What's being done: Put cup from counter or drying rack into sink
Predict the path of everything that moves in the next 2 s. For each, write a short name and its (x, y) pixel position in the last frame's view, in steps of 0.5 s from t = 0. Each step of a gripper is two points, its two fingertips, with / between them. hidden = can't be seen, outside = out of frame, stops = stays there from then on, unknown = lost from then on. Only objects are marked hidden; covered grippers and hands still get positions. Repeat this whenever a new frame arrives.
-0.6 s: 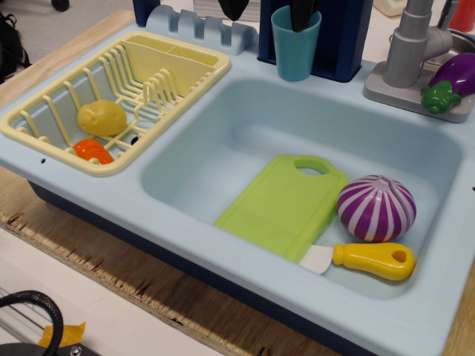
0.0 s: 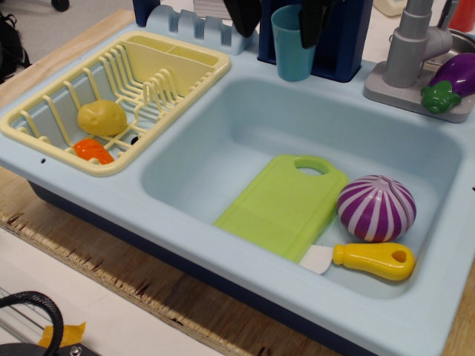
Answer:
teal plastic cup: (295, 43) (303, 43) (310, 44) (294, 57) (270, 96)
black robot gripper: (246, 36)/(308, 47) (268, 46)/(325, 57) (281, 58)/(333, 67) (264, 70)/(319, 79) (240, 108)/(298, 116)

